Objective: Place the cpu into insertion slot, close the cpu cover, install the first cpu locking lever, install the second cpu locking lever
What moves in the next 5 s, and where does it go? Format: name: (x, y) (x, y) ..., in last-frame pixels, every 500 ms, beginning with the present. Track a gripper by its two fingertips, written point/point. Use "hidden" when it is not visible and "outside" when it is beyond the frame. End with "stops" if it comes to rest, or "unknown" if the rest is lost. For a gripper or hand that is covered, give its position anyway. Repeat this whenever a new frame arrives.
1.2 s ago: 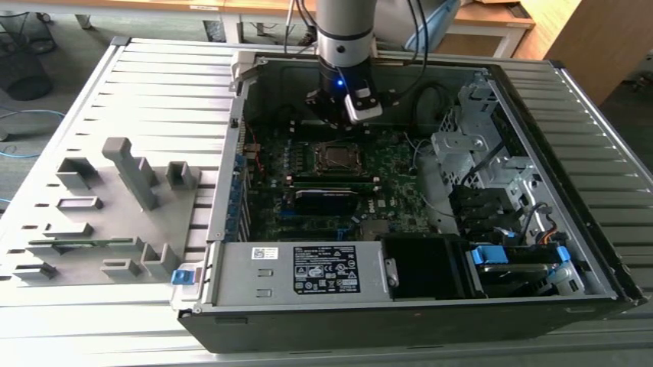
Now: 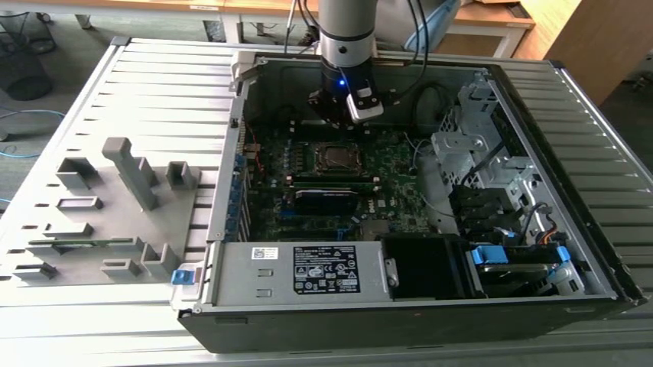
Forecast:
gripper: (345, 137)/(344, 137) (345, 137)/(344, 137) (345, 137)/(344, 137) (345, 137)/(344, 137) (345, 134)/(345, 134) (345, 133)/(345, 133) (345, 133)/(345, 133) (344, 131)/(344, 131) (345, 128)/(344, 128) stops

